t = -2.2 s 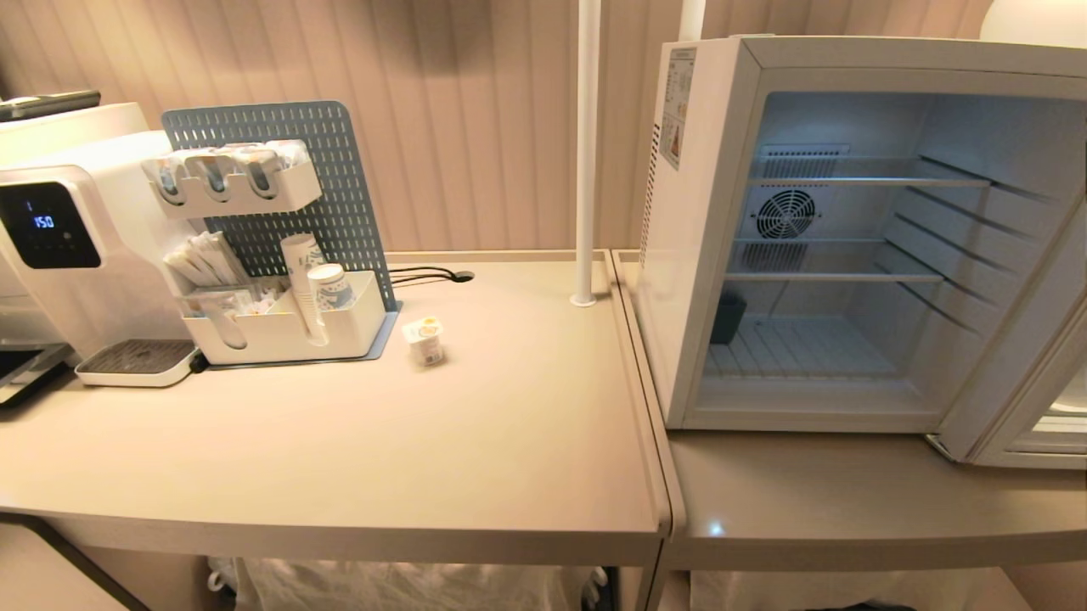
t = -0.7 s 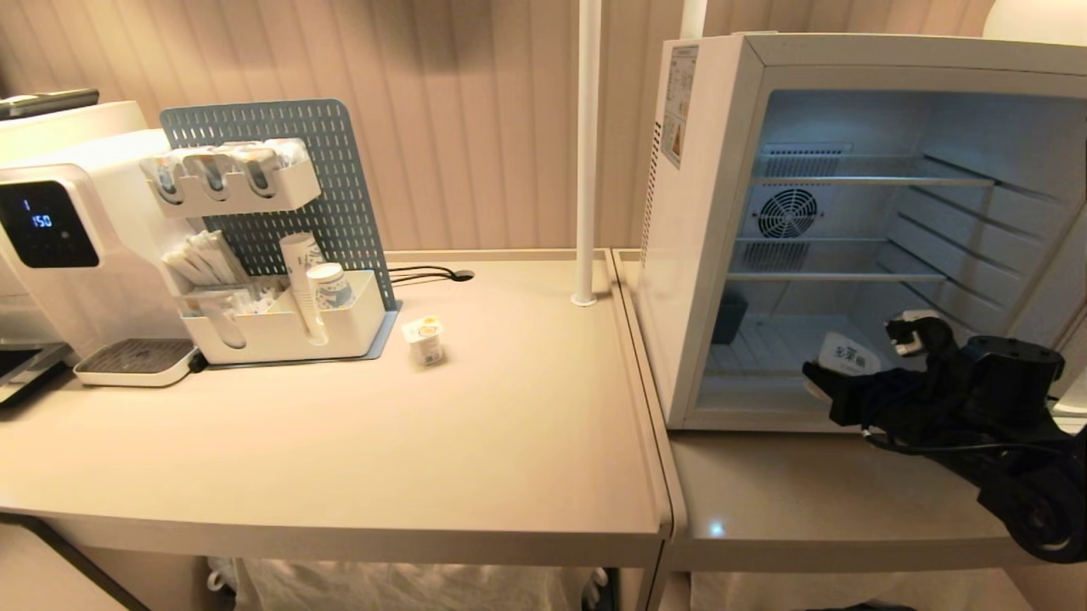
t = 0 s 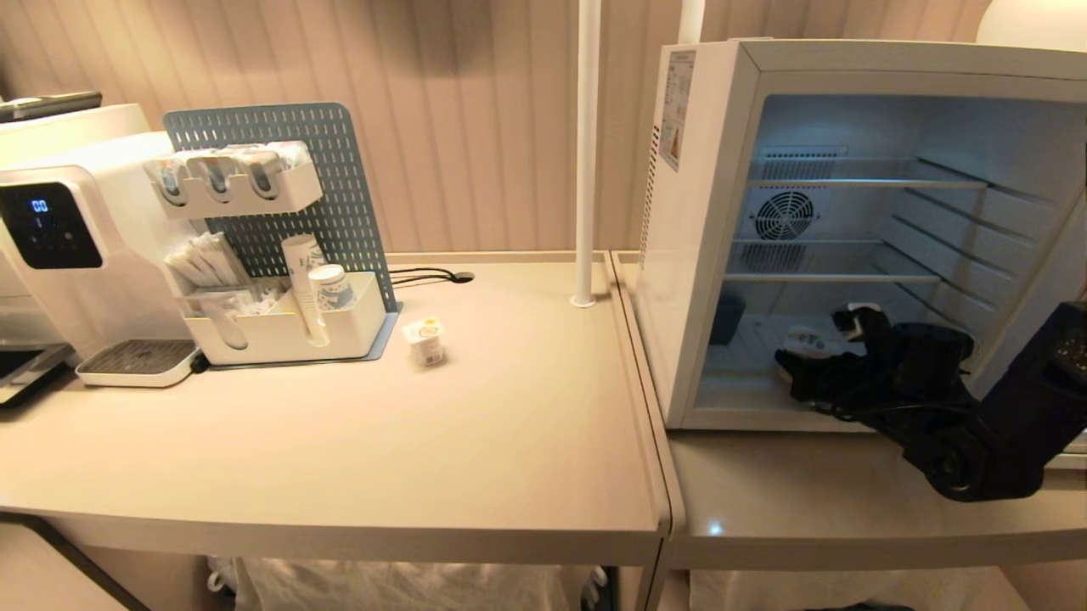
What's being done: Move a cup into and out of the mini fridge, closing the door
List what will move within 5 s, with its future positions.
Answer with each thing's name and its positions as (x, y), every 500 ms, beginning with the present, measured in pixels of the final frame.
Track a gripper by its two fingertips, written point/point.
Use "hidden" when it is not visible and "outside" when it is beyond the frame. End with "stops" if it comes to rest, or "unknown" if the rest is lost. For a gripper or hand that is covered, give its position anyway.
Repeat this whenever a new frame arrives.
white yogurt cup with dark-printed lid: (805, 353) (795, 337) (793, 328) (800, 329) stops
robot's right gripper: (760, 379)/(783, 377) (755, 373)/(777, 372) (755, 366)/(777, 365) (756, 372)/(791, 372) (769, 385)/(817, 383) (797, 394)/(863, 390) (916, 412)/(928, 409) outside outside outside outside

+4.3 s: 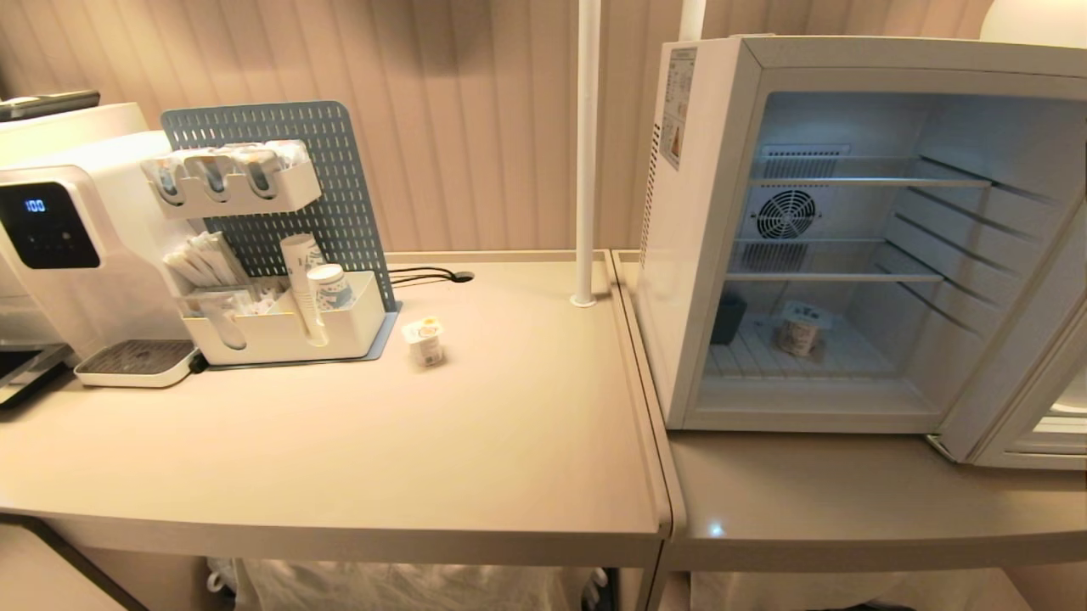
white yogurt cup with dark-printed lid: (803, 329) (807, 329) (811, 329) (826, 329) (890, 327) (954, 326) (1017, 330) (1067, 338) hidden hidden hidden
white yogurt cup with orange-printed lid: (425, 341) (428, 341) (431, 341) (445, 341) (503, 338) (561, 336) (621, 336) (673, 334) (691, 333) stops

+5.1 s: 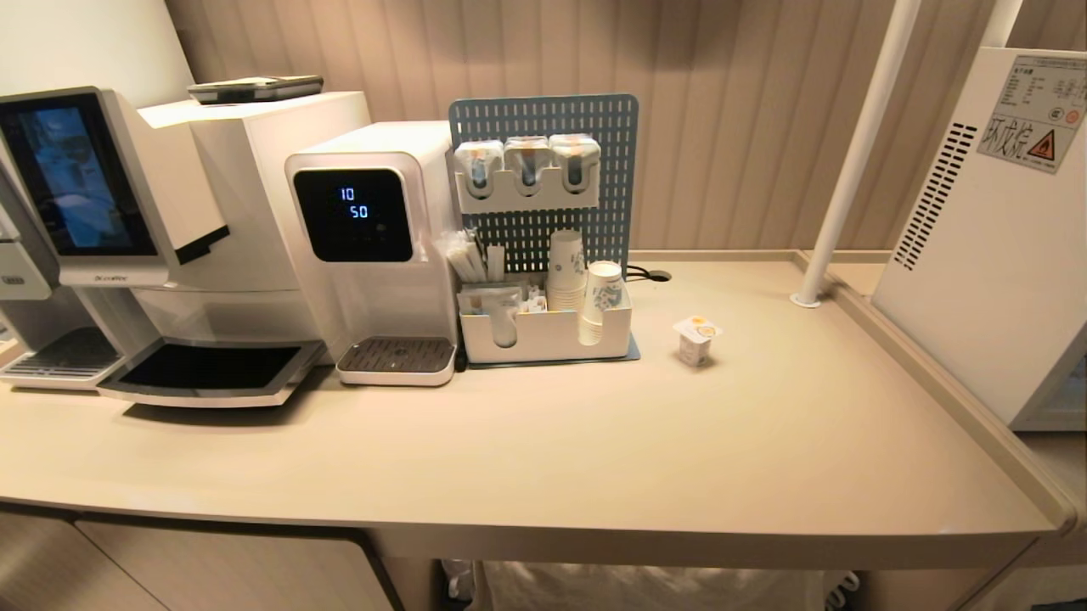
white yogurt cup with orange-printed lid: (696, 339) (696, 339) (696, 339) (696, 339) (696, 339) (696, 339) (697, 339) (699, 339) (708, 336) (737, 325) (854, 300)
robot's right gripper: outside (992, 452)/(993, 450) (833, 424)/(834, 424) (750, 390)/(765, 382) (700, 384)/(731, 370) (682, 370)/(719, 357) (662, 358)/(702, 344) (656, 360)/(692, 346) (670, 357)/(686, 351) (700, 344)/(716, 340) (794, 329)/(815, 322)

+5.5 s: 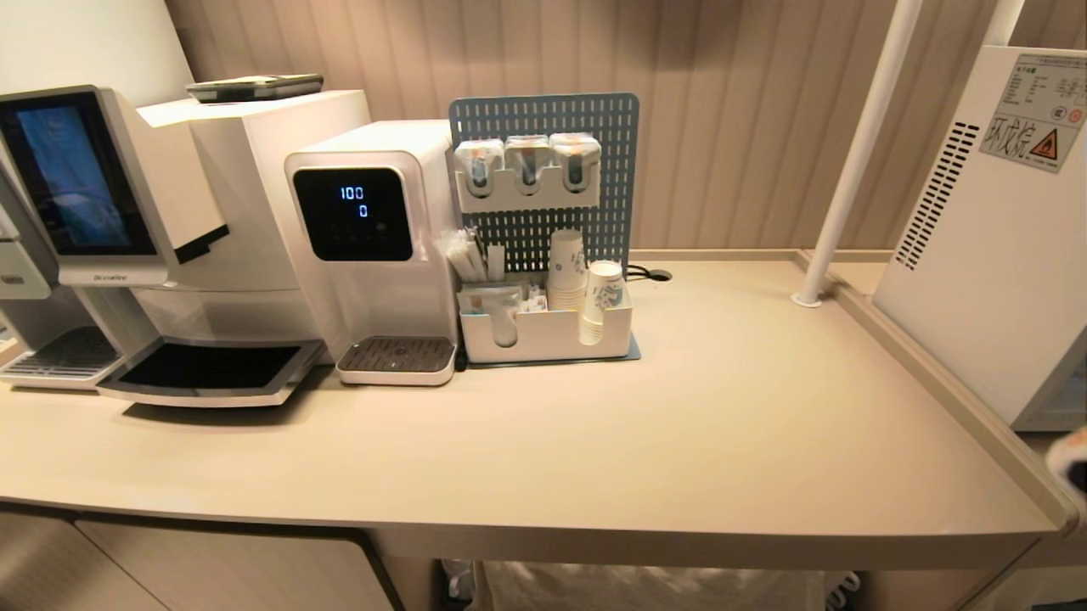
white yogurt cup with dark-printed lid: hidden hidden hidden hidden hidden hidden (1062, 335) (1003, 329) (939, 329) (874, 330) (819, 331)
robot's right gripper: (1029, 485)/(1047, 456) outside outside outside stops

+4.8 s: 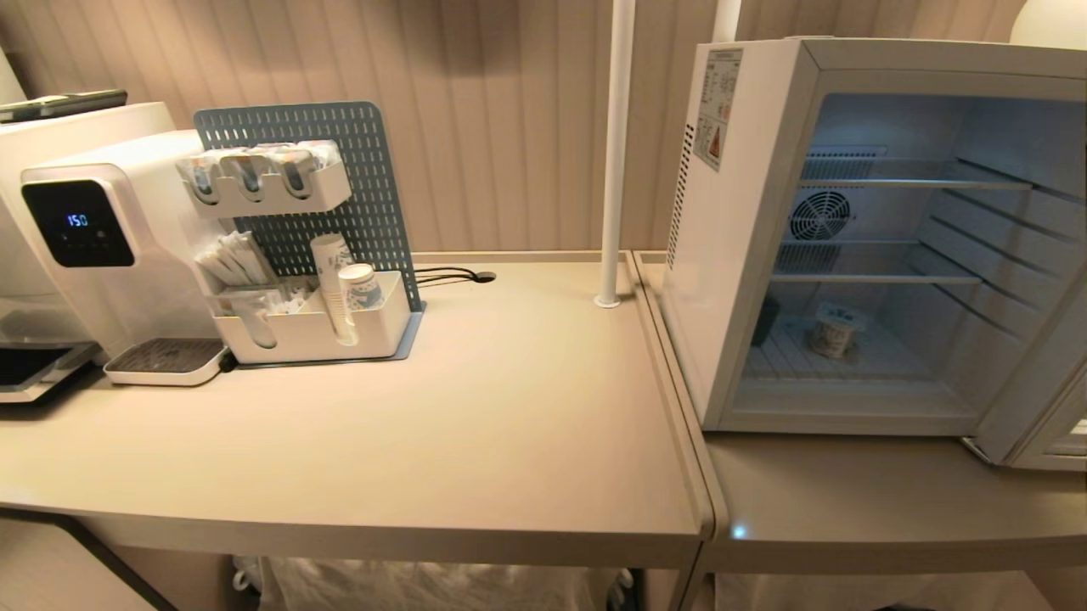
white yogurt cup with dark-printed lid: (834, 331) (798, 332) (761, 332) (737, 333) stops
white yogurt cup with orange-printed lid: hidden hidden hidden hidden hidden hidden (924, 392) (812, 367) (738, 369) (717, 362) (709, 350)
robot's right gripper: outside outside outside outside outside outside (889, 441)/(908, 422) (749, 390)/(767, 378) (687, 400)/(704, 389) (673, 388)/(690, 379) (673, 383)/(691, 376)

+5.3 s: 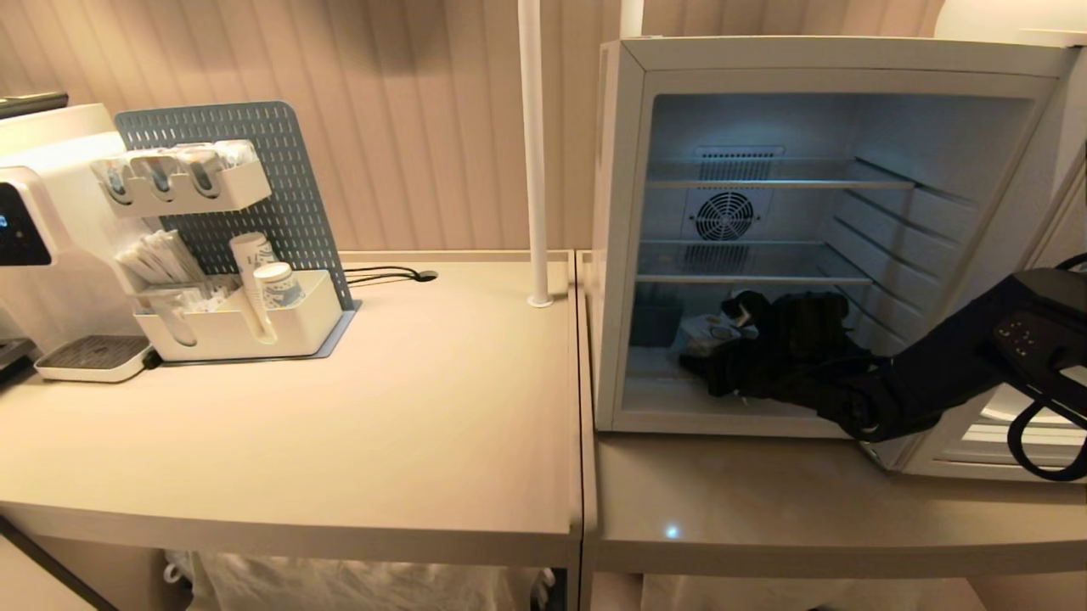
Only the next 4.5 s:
white yogurt cup with dark-printed lid: (737, 333) (739, 331) (741, 331) (741, 331) (741, 331) (741, 331) (737, 326) (725, 310) (701, 304) (656, 305)
white yogurt cup with orange-printed lid: (705, 343) (705, 343) (705, 343) (705, 343) (705, 343) (705, 343) (702, 338) (691, 321) (669, 314) (622, 316)
robot's right gripper: (671, 387)/(699, 377) (686, 399)/(726, 384) (744, 407)/(783, 389) (959, 433)/(961, 432) outside outside outside stops

